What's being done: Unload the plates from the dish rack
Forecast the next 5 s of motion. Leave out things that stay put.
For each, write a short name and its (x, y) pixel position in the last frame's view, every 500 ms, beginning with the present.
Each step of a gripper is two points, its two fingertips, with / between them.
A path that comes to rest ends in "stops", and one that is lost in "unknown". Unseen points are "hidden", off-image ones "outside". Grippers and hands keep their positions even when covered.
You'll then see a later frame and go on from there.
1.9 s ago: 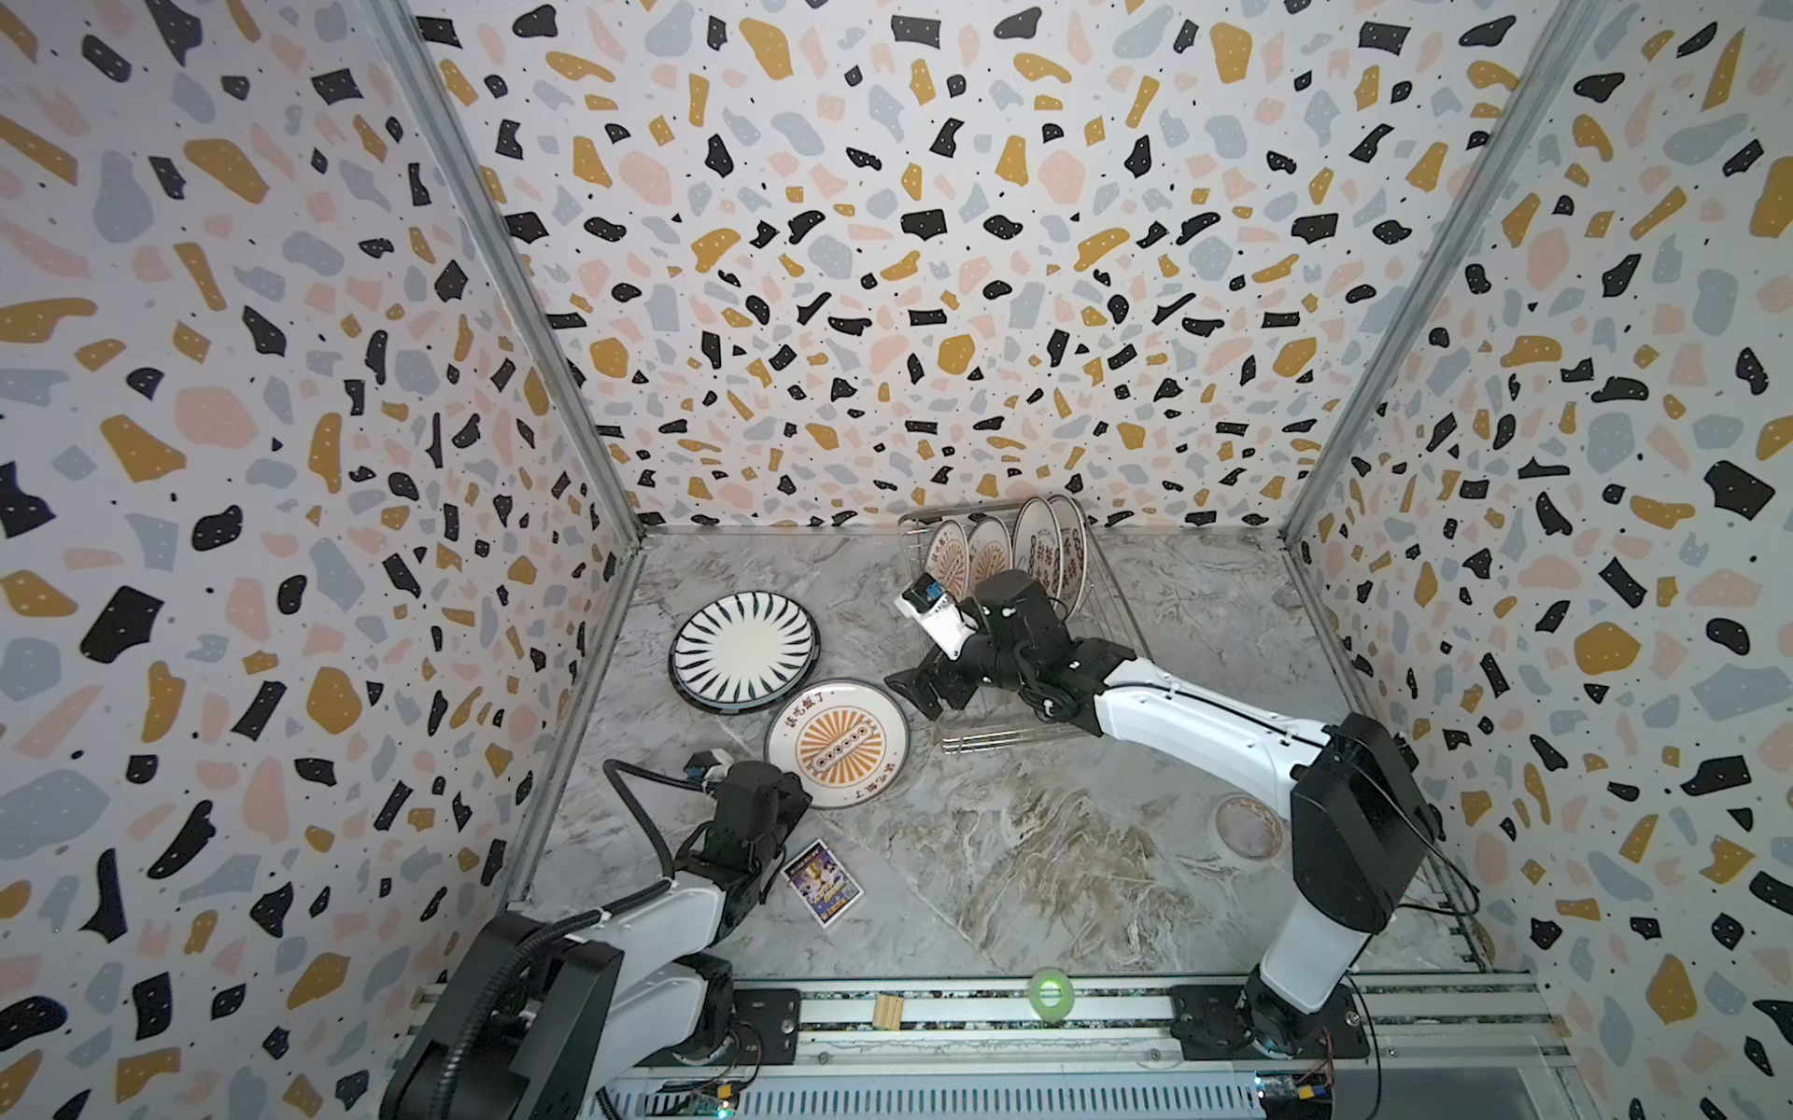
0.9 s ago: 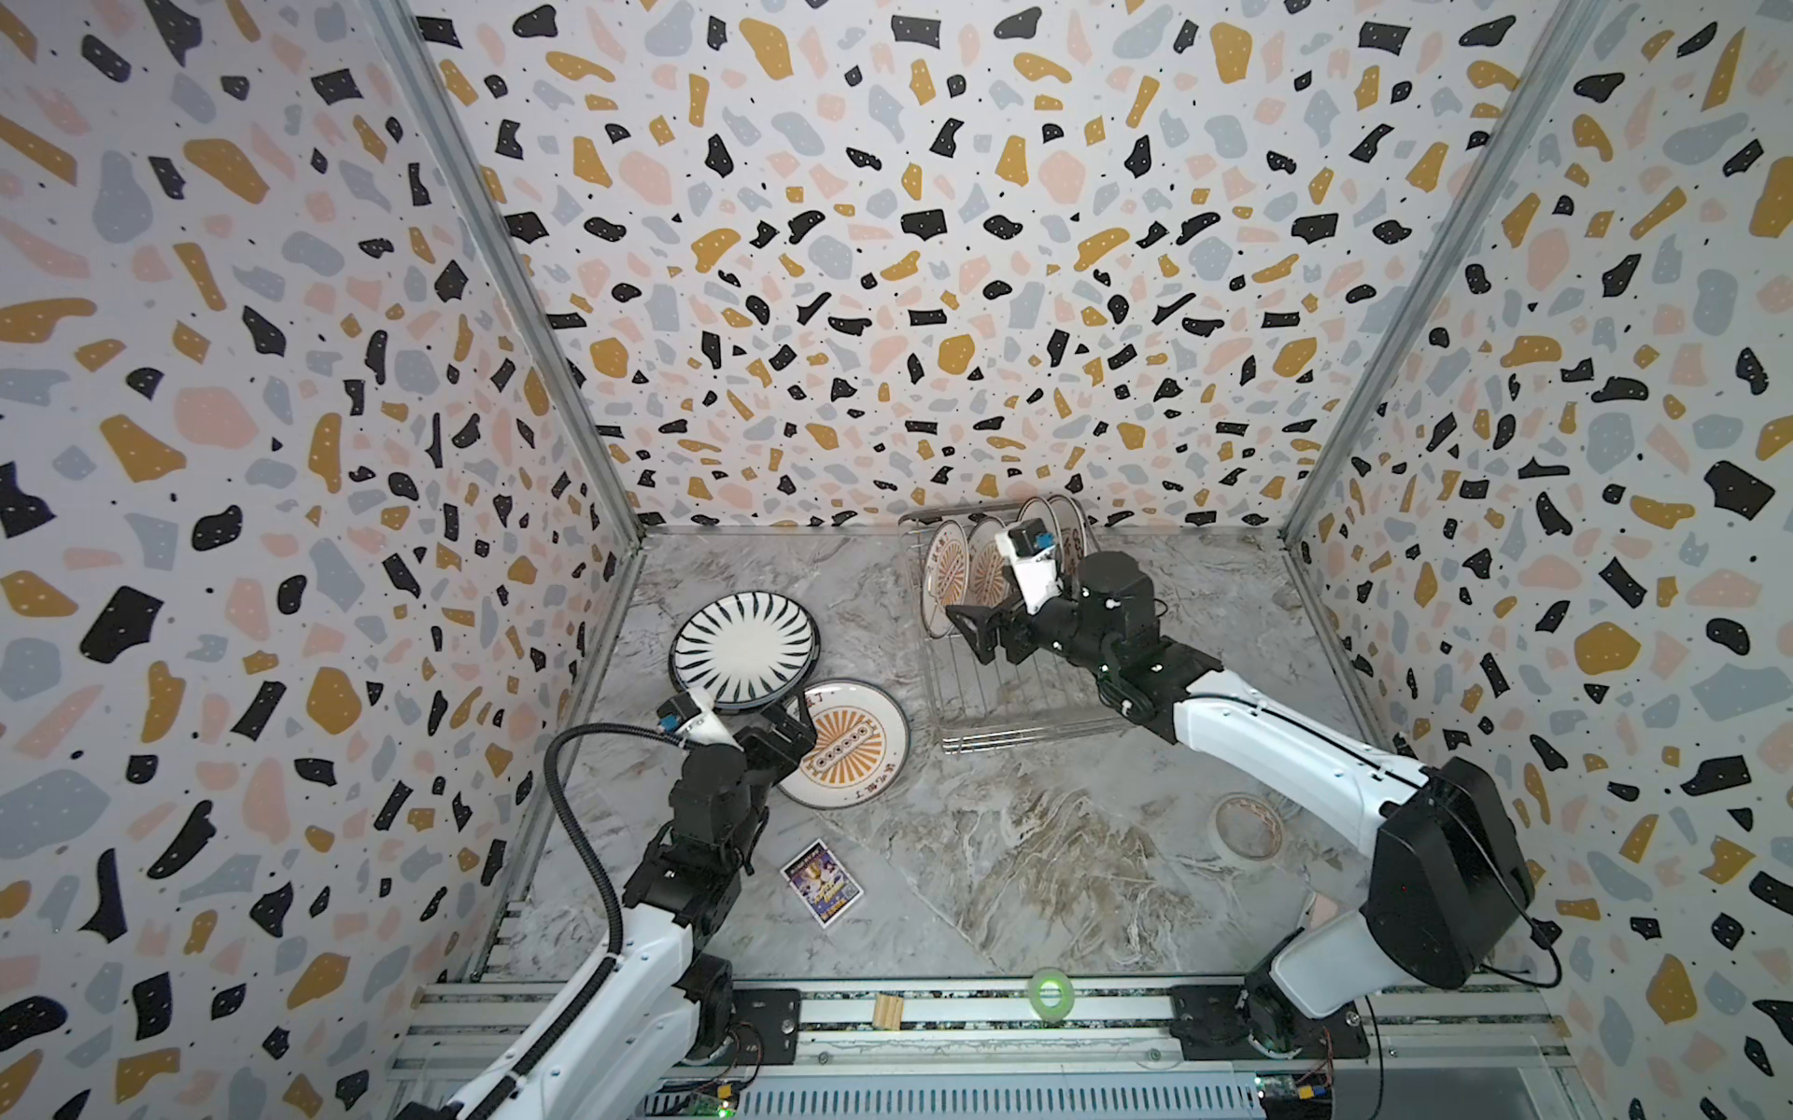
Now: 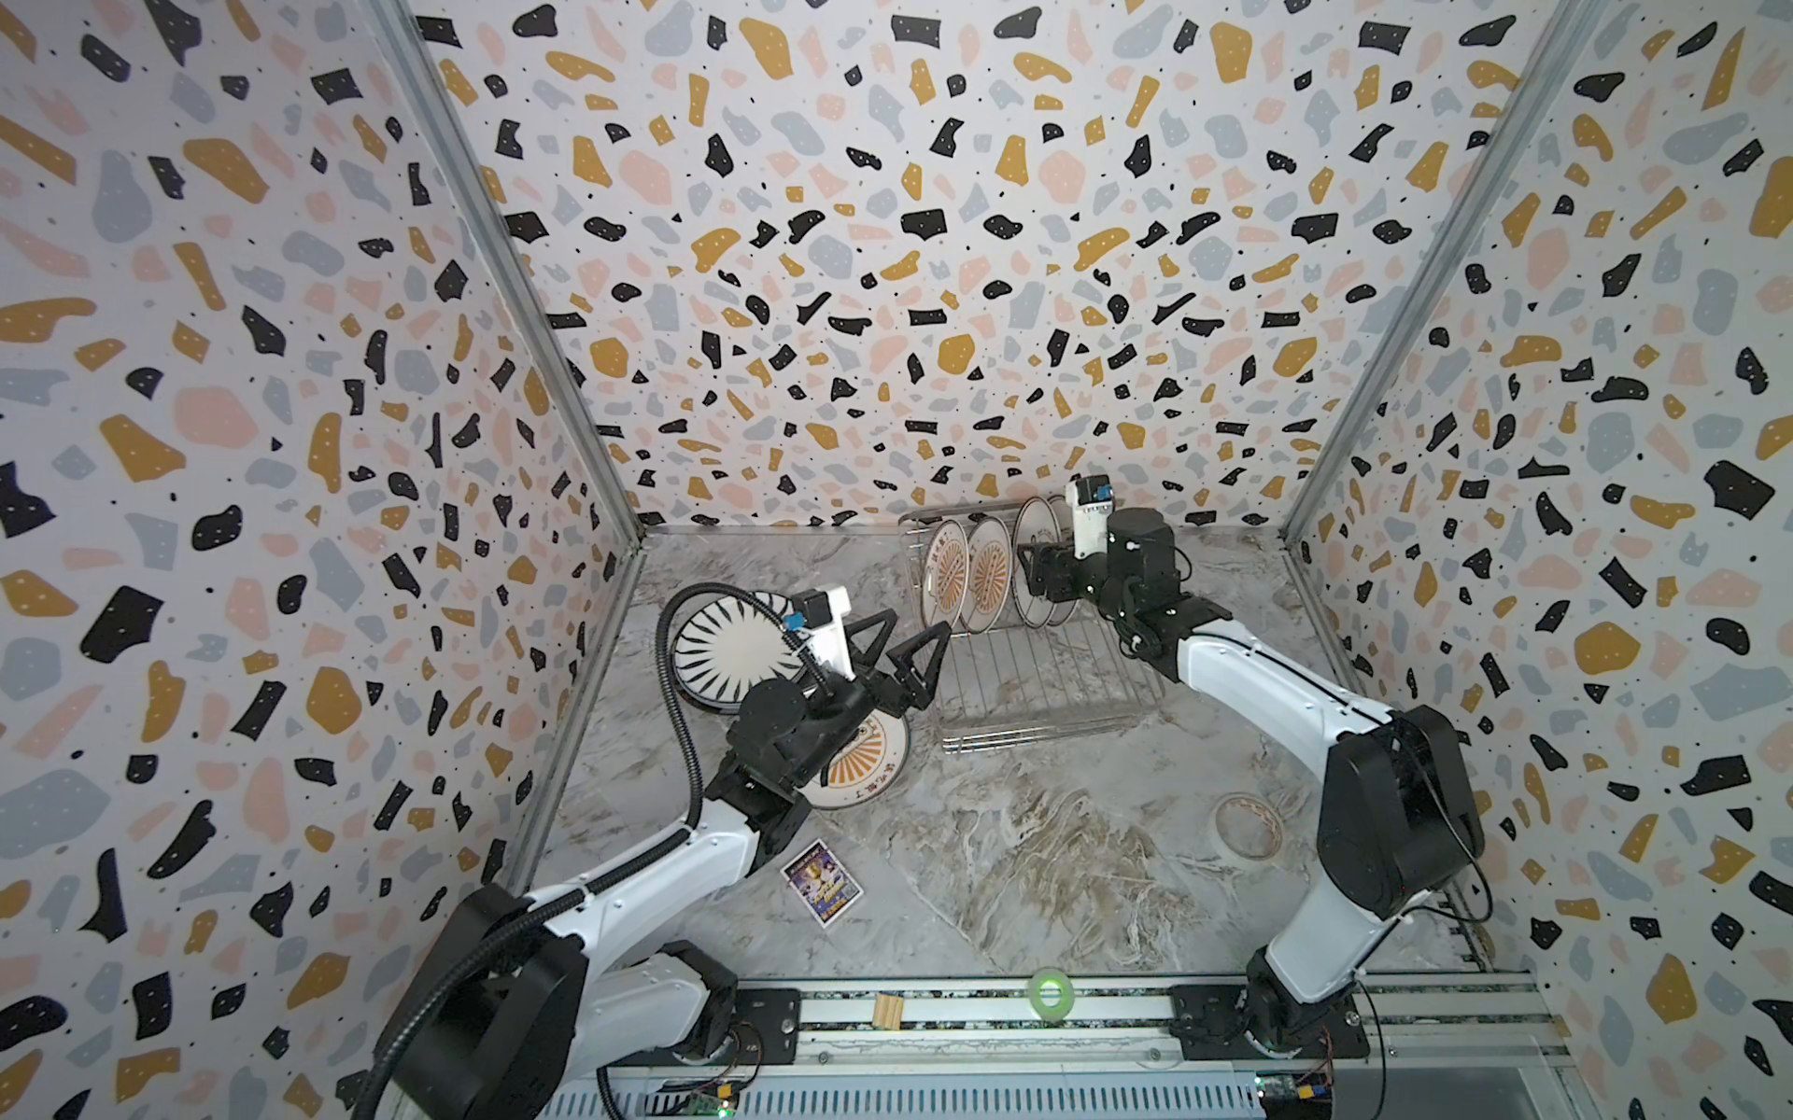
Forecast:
white plate with red characters: (1037, 560) (1037, 560) (1037, 560) (1037, 560) (1037, 560) (1037, 560) (1037, 560) (1045, 559) (1055, 558) (1075, 568) (1041, 596)
robot's left gripper: (898, 612)/(947, 627) (921, 615)/(969, 625) (927, 612)/(974, 623) (940, 612)/(986, 621) (940, 612)/(985, 621) (920, 625)/(967, 630) stops
robot's right gripper: (1018, 549)/(1066, 542) (1031, 537)/(1058, 535) (1028, 546)/(1056, 544) (1041, 539)/(1065, 538) (1041, 547)/(1060, 546) (1048, 544)/(1058, 544) (1058, 541)/(1063, 541) (1069, 526)/(1075, 525) (1086, 527)/(1092, 527) (1128, 559)/(1133, 559) (1098, 589)/(1102, 587)

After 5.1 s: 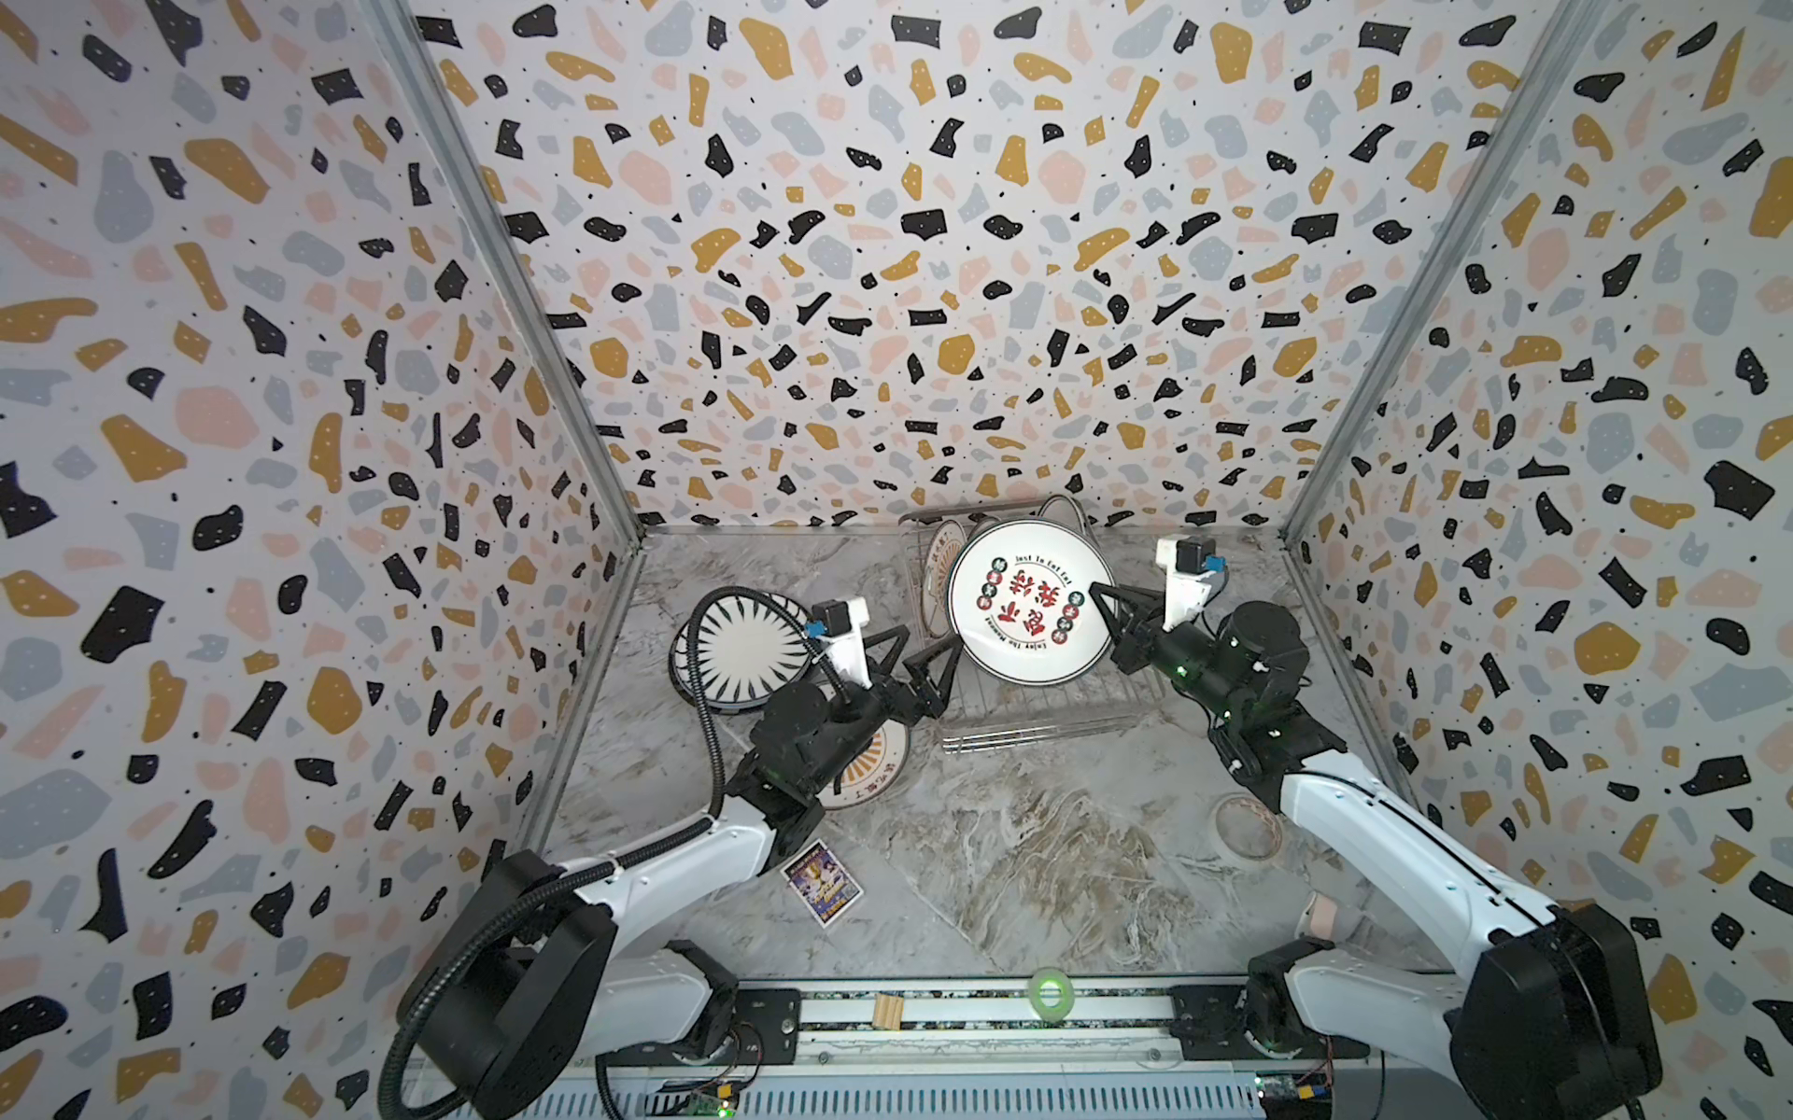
white plate with red characters: (1031, 602) (1011, 636) (1011, 638) (999, 633) (969, 620) (919, 619) (871, 627) (858, 661) (845, 695) (835, 724) (835, 729)
robot's left gripper: (911, 628)/(961, 640) (933, 638)/(961, 650) (948, 648)/(949, 649) (945, 652)/(946, 652) (906, 642)/(907, 642) (864, 655)/(865, 654) (826, 667)/(826, 666) (800, 690)/(801, 688) (783, 708)/(784, 707) (791, 759)/(792, 757) (795, 764)/(796, 762)
robot's right gripper: (1093, 587)/(1097, 585) (1075, 610)/(1078, 607) (1076, 612)/(1078, 610) (1065, 624)/(1088, 599) (1075, 616)/(1118, 588) (1052, 642)/(1096, 600) (969, 652)/(1013, 602) (922, 674)/(963, 621) (870, 688)/(909, 635) (862, 697)/(901, 645) (863, 705)/(902, 653)

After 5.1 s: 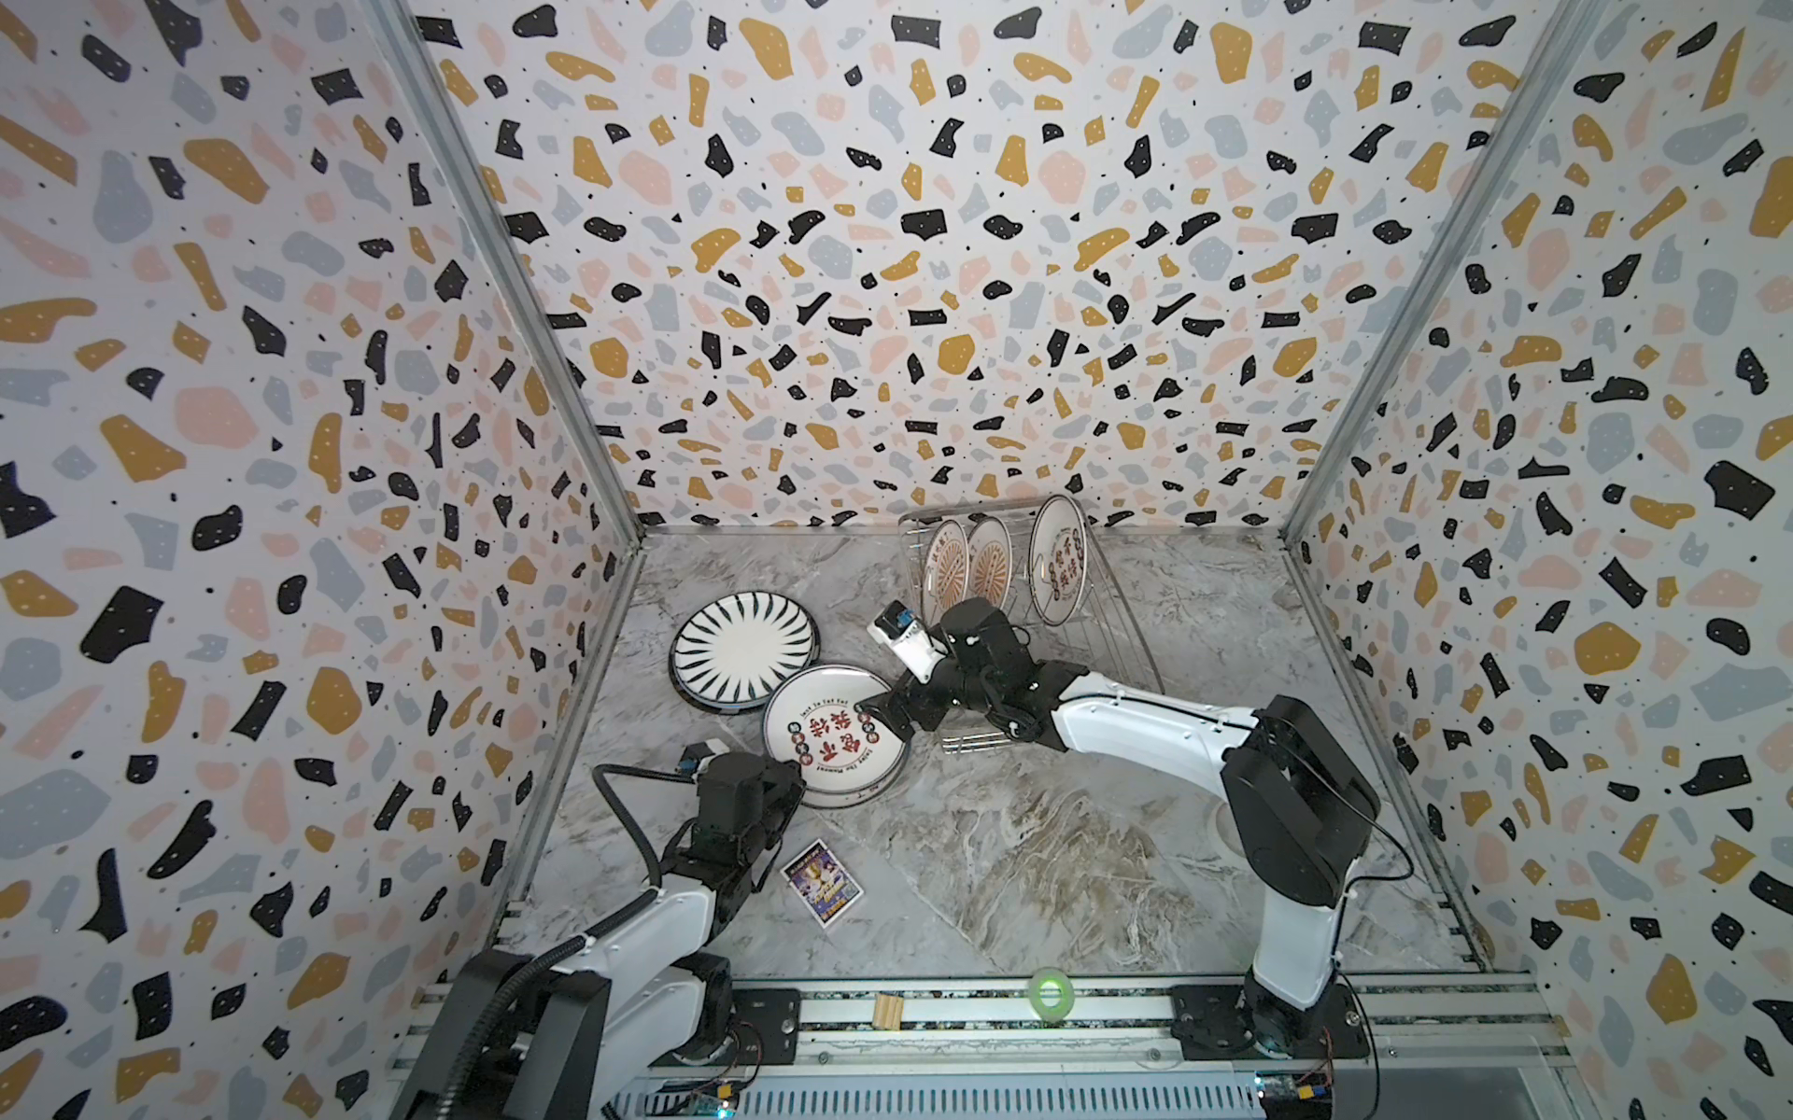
robot's left gripper: (794, 765)/(796, 762) (786, 771)/(791, 760) (768, 768)/(780, 749) (763, 775)/(788, 743) (746, 756)/(789, 714) (801, 682)/(848, 669) (880, 629)/(926, 644) (914, 604)/(965, 621) stops
robot's right gripper: (862, 706)/(901, 654) (863, 705)/(904, 653) (865, 704)/(905, 651) (865, 702)/(906, 650) (880, 685)/(925, 631) (969, 598)/(1032, 561) (1063, 574)/(1129, 563) (1066, 544)/(1128, 541) (1069, 534)/(1101, 535) (1064, 541)/(1079, 541) (1074, 544)/(1082, 544)

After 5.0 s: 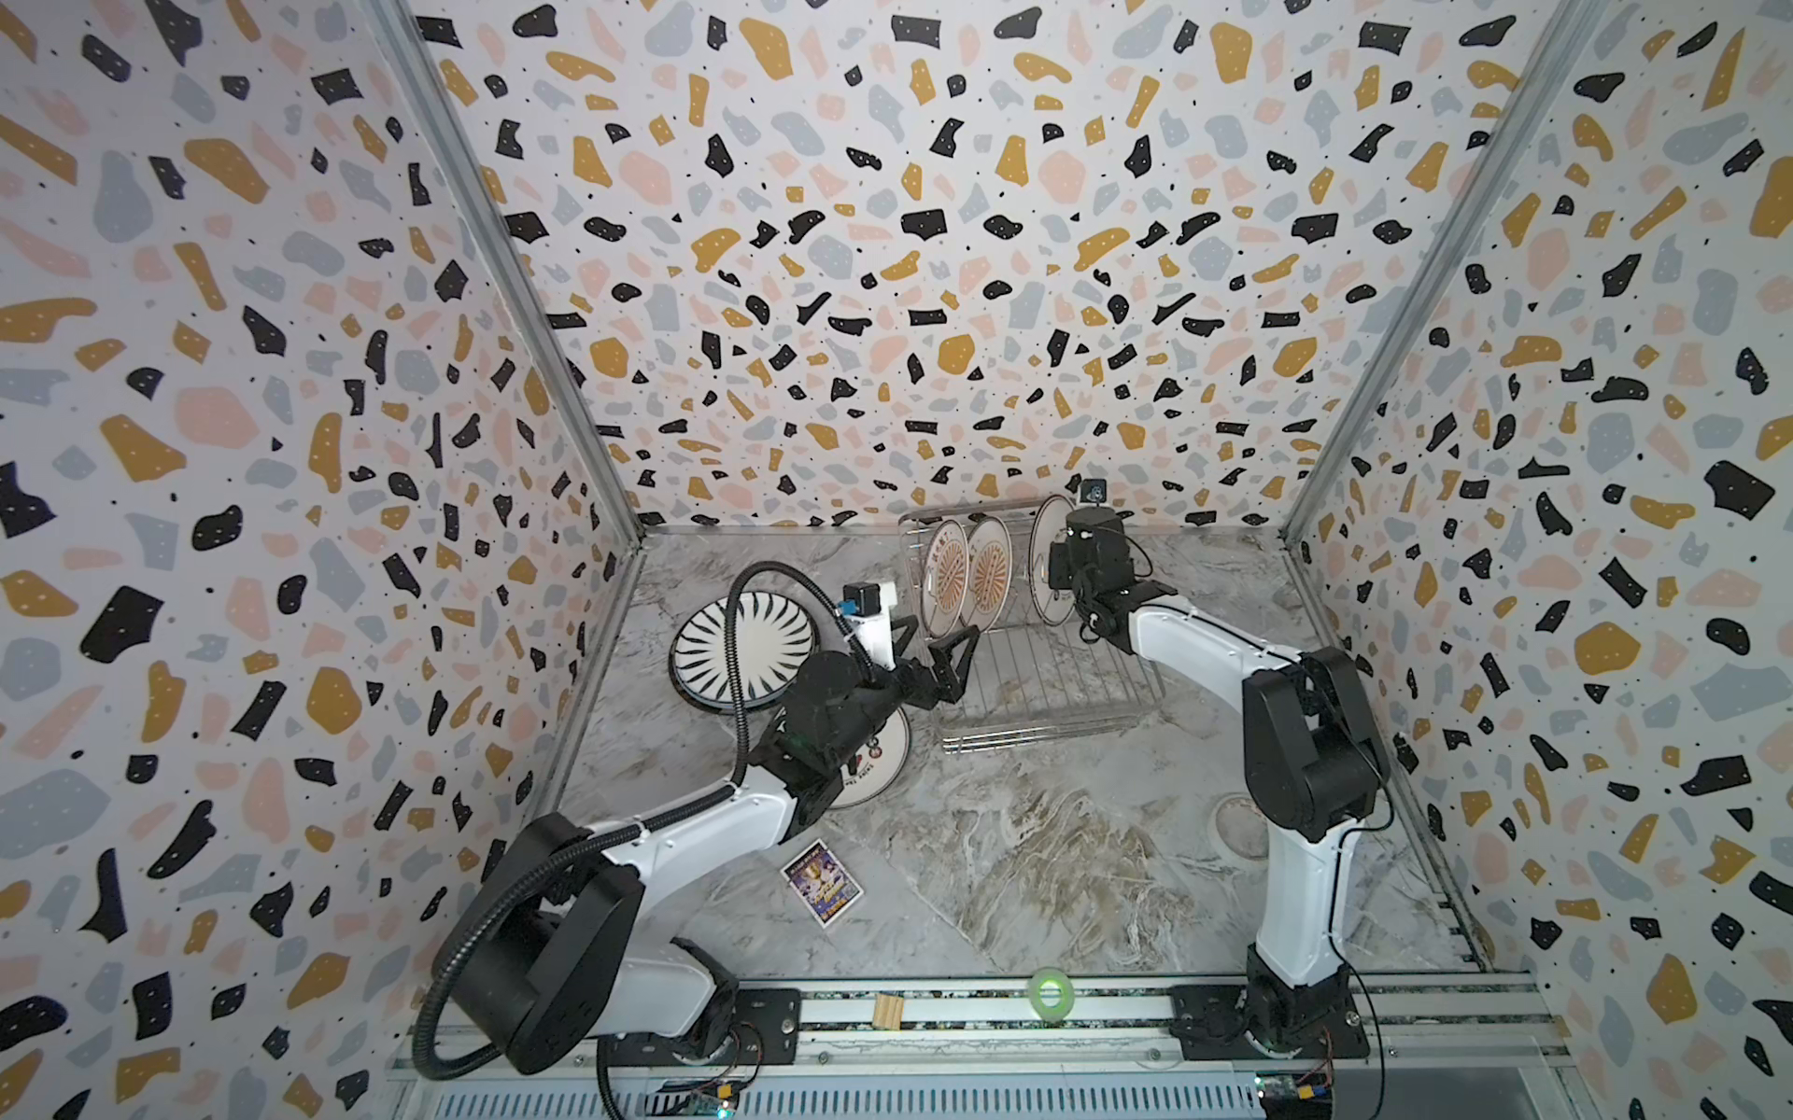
white plate with red characters: (1056, 560) (1053, 560) (1067, 555) (1093, 559) (1075, 577) (1045, 598) (1015, 627) (1006, 640) (1004, 648) (983, 647) (927, 644)
robot's left gripper: (919, 617)/(975, 629) (912, 620)/(968, 630) (907, 626)/(963, 634) (906, 624)/(960, 631) (894, 634)/(946, 641) (897, 644)/(946, 663) (932, 654)/(968, 675) (946, 659)/(953, 664) (942, 666)/(943, 666) (921, 666)/(923, 666) (869, 671)/(871, 671)
robot's right gripper: (1072, 544)/(1081, 544) (1076, 547)/(1081, 546) (1084, 542)/(1090, 542) (1128, 543)/(1134, 543) (1145, 569)/(1151, 570) (1097, 588)/(1101, 587) (1068, 601)/(1070, 598) (1059, 608)/(1061, 605) (1049, 616)/(1054, 606) (1044, 619)/(1068, 591) (1027, 631)/(1060, 594)

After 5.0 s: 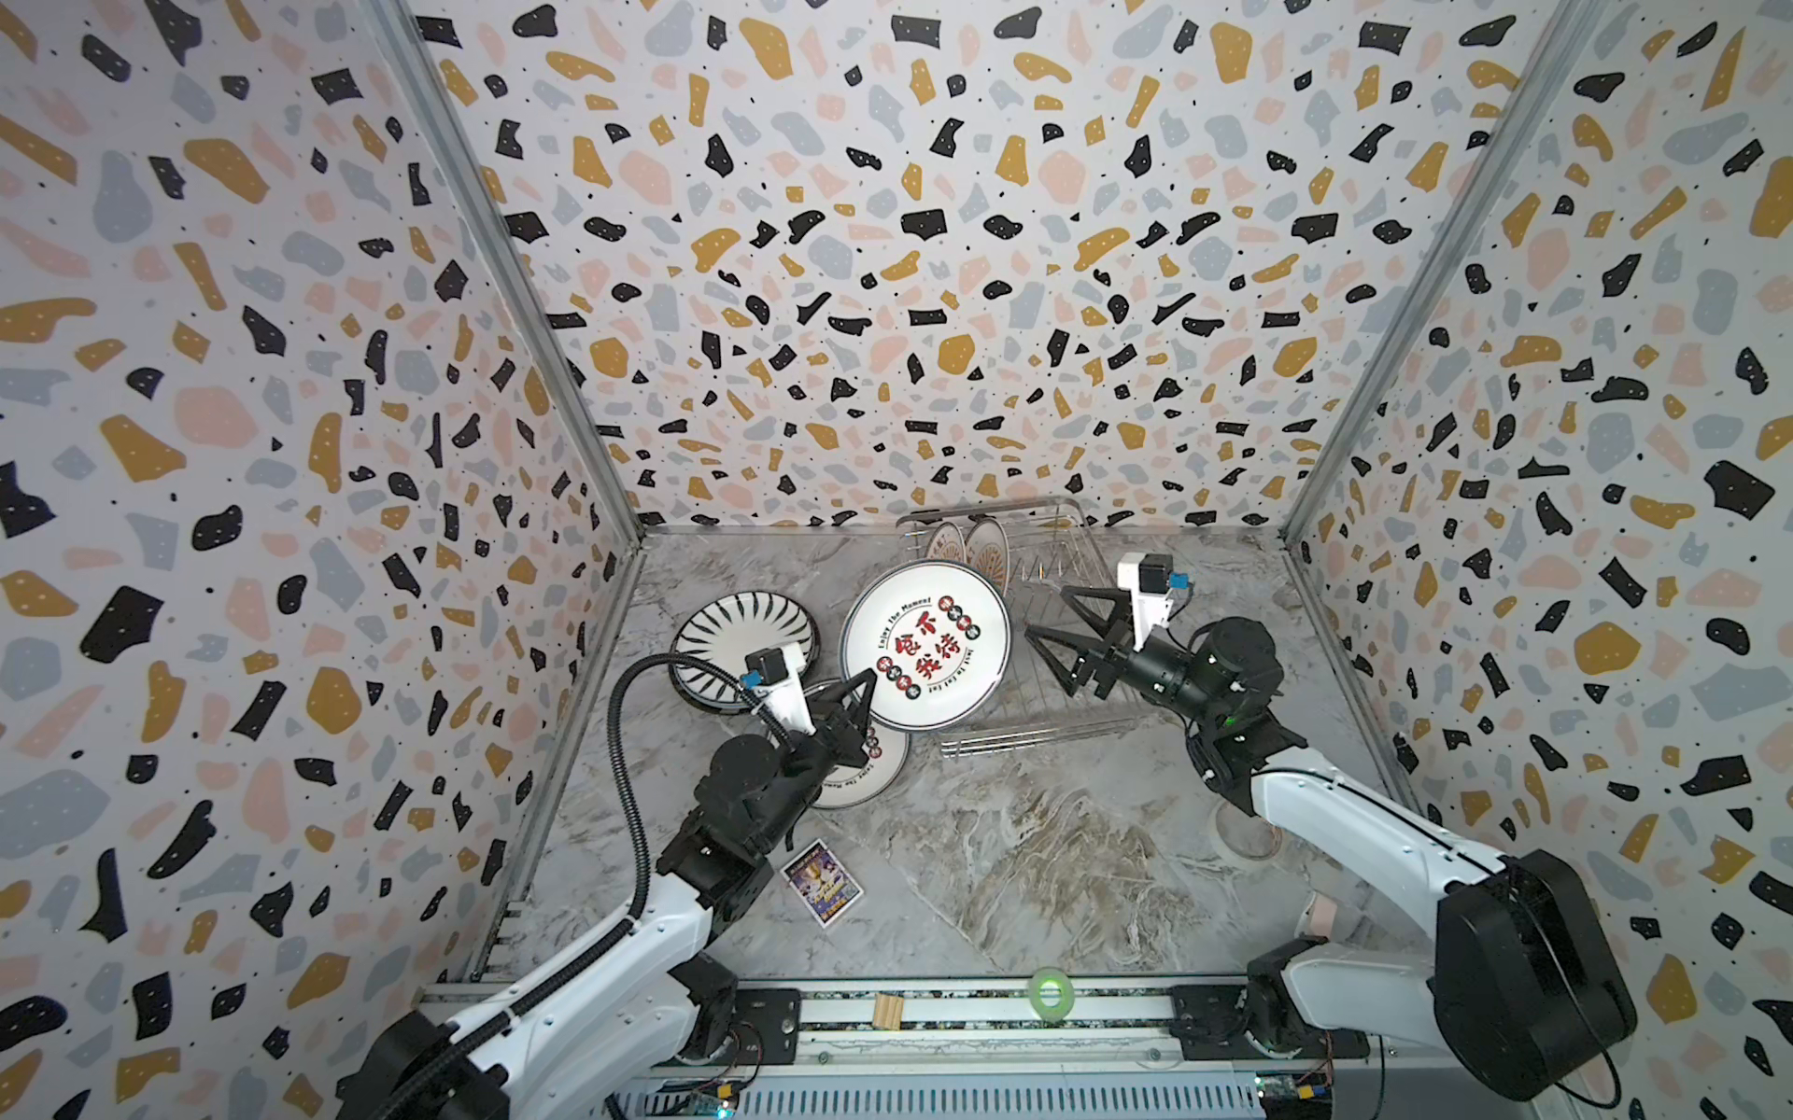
white plate with red characters: (927, 644) (846, 638) (824, 692) (827, 718) (829, 739) stops
robot's left gripper: (869, 671)/(871, 671) (806, 682)/(807, 681) (791, 731)/(792, 729) (795, 761)/(796, 759) (798, 781)/(799, 779) (785, 785)/(797, 756) (766, 779)/(782, 748) (766, 785)/(785, 748) (752, 770)/(787, 718) (789, 683)/(827, 657) (825, 654)/(868, 645)
robot's right gripper: (1027, 631)/(1060, 594) (955, 653)/(992, 599) (914, 690)/(948, 634) (904, 705)/(937, 646) (895, 713)/(932, 655) (898, 710)/(939, 654) (901, 705)/(944, 650) (902, 702)/(947, 648) (912, 689)/(959, 637) (954, 598)/(1021, 578) (966, 560)/(1031, 546)

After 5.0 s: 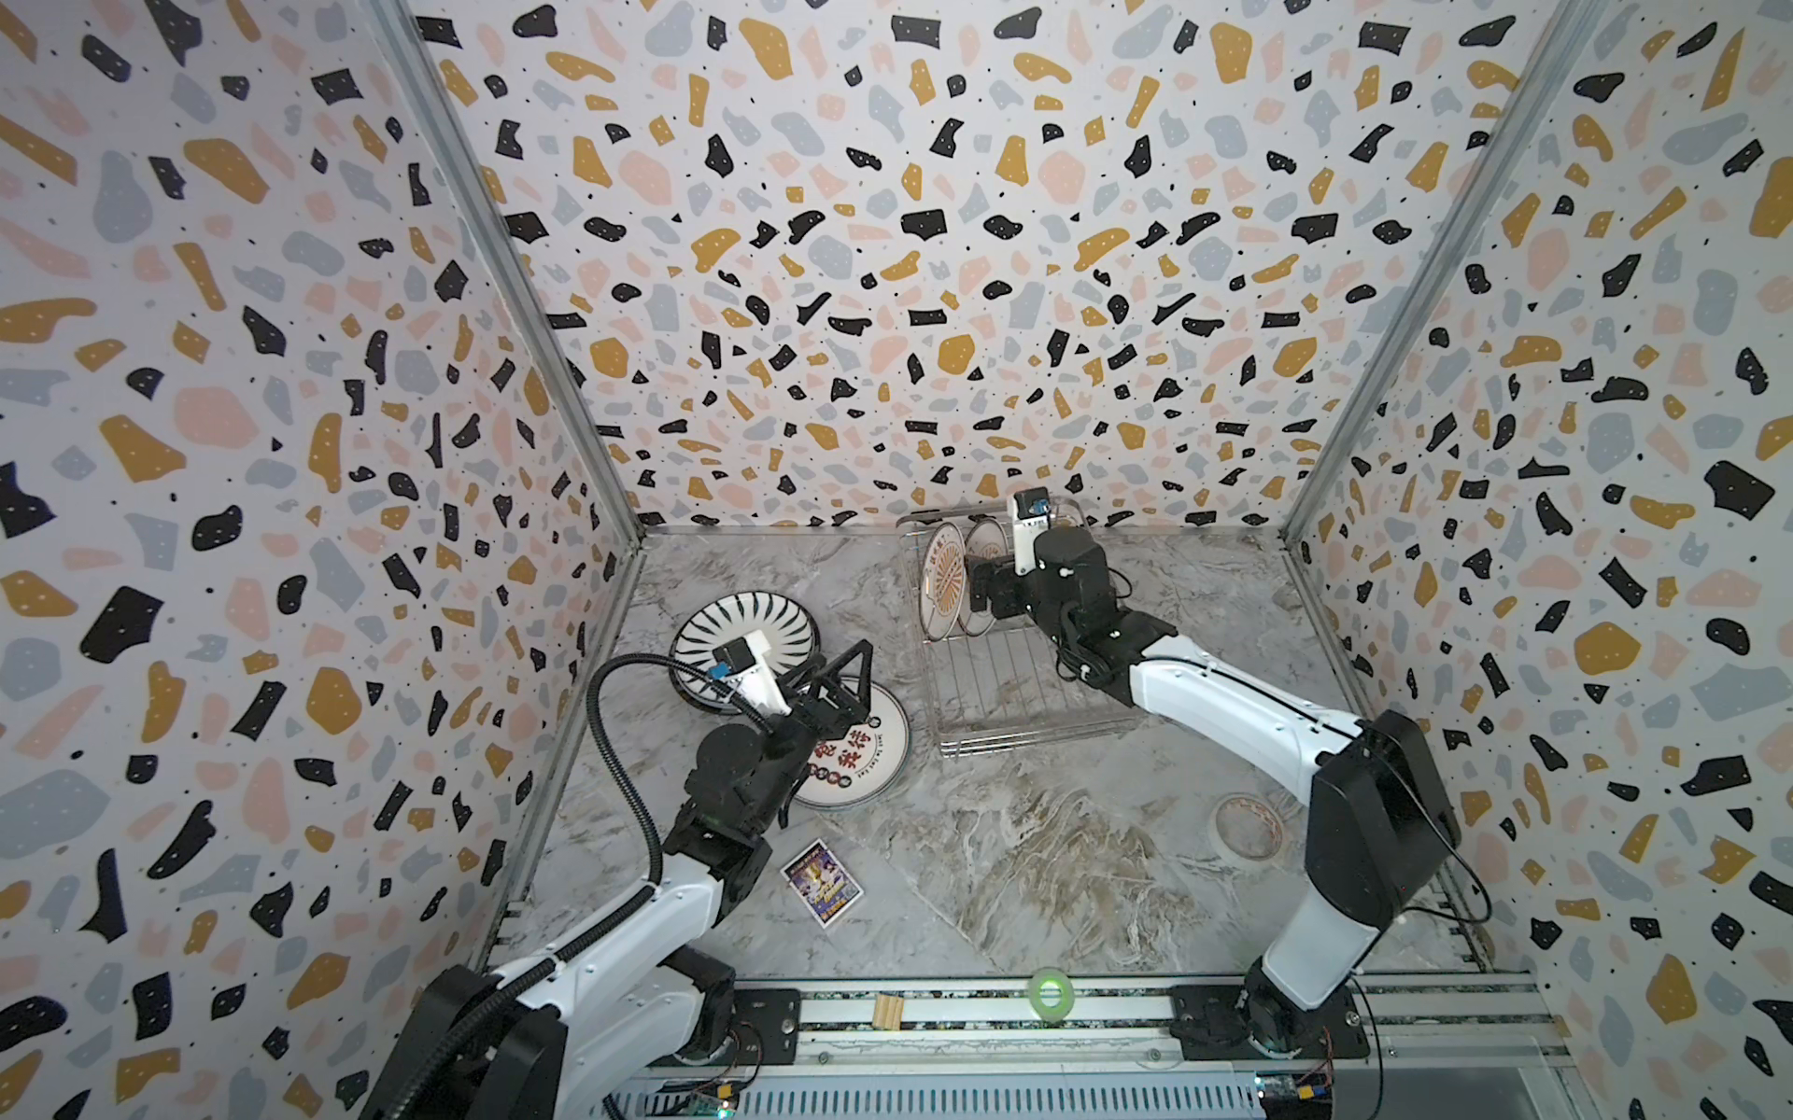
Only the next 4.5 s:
orange sunburst plate: (944, 577) (944, 577) (944, 577) (944, 577) (944, 577) (944, 576) (952, 573) (993, 587) (1031, 623) (1015, 656)
robot's left gripper: (825, 654)/(868, 645) (841, 639)/(882, 631) (840, 638)/(882, 628) (846, 645)/(889, 633) (846, 650)/(890, 635) (827, 654)/(872, 635) (814, 657)/(858, 639) (828, 655)/(875, 648) (871, 656)/(918, 680) (908, 680)/(950, 717)
robot's right gripper: (966, 560)/(1031, 546) (940, 557)/(977, 550) (951, 562)/(976, 557) (949, 560)/(963, 557) (953, 552)/(958, 551) (950, 551)/(955, 550) (967, 538)/(972, 536) (1010, 562)/(1016, 561) (1068, 594)/(1072, 592) (1049, 621)/(1051, 618)

